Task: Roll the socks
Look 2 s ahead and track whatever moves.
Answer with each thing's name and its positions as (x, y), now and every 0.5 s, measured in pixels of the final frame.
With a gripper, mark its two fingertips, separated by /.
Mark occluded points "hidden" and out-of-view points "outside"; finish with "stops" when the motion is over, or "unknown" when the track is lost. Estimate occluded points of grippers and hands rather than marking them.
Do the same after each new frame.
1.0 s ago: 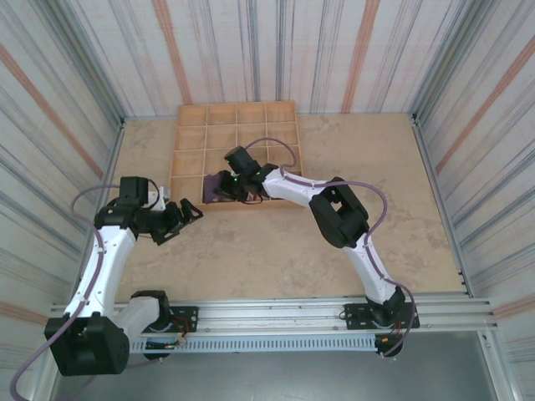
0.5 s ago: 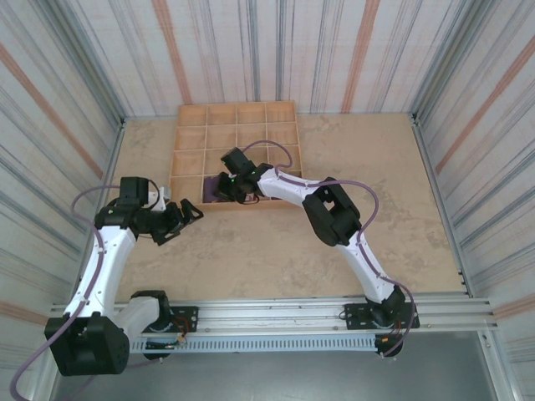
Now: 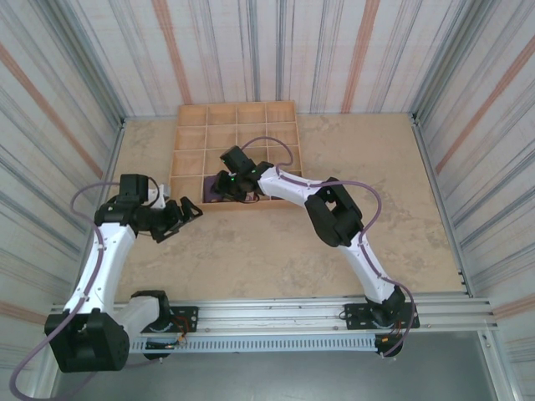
robot's left gripper: (179, 229)/(201, 214) (176, 213)/(199, 199) (167, 177)/(194, 175) (170, 185)/(196, 186) (167, 189)/(193, 190)
robot's right gripper: (212, 190)/(224, 195) (213, 181)/(235, 187) (264, 174)/(293, 174) (349, 188)/(378, 194) (356, 188)/(385, 191)

